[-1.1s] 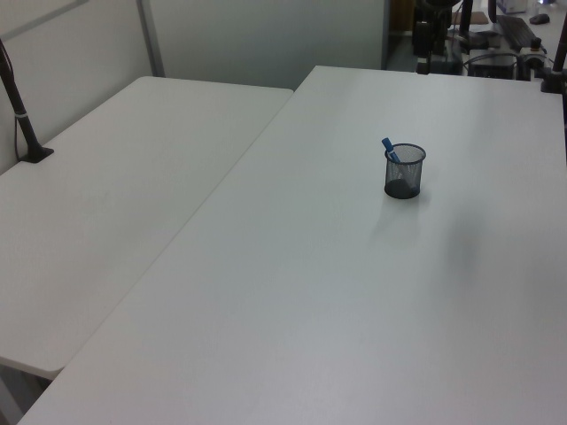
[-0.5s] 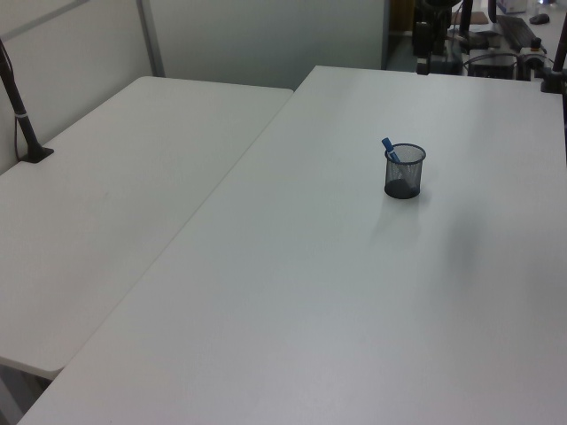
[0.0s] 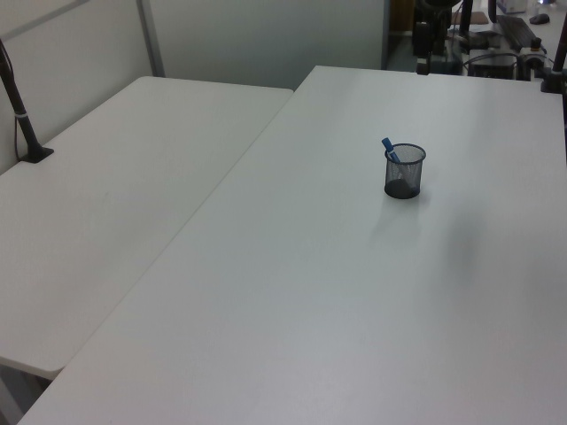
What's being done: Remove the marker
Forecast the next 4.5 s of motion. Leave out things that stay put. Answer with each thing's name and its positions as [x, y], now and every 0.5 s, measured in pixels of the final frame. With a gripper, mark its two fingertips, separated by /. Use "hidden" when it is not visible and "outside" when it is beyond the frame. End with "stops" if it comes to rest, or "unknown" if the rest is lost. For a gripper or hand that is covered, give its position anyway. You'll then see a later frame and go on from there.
blue and white marker: [399, 165] [399, 165] [399, 165] [399, 165] [399, 165] [400, 156] [393, 116] [376, 136] [390, 196] [395, 242]
gripper: [438, 55]/[424, 74] [423, 67]/[409, 86] [401, 101]/[388, 119] [392, 133]/[385, 144] [386, 144]/[382, 150] [386, 143]/[383, 147] [381, 92]/[378, 95] [357, 100]/[354, 103] [366, 174]/[364, 179] [376, 195]/[372, 206]

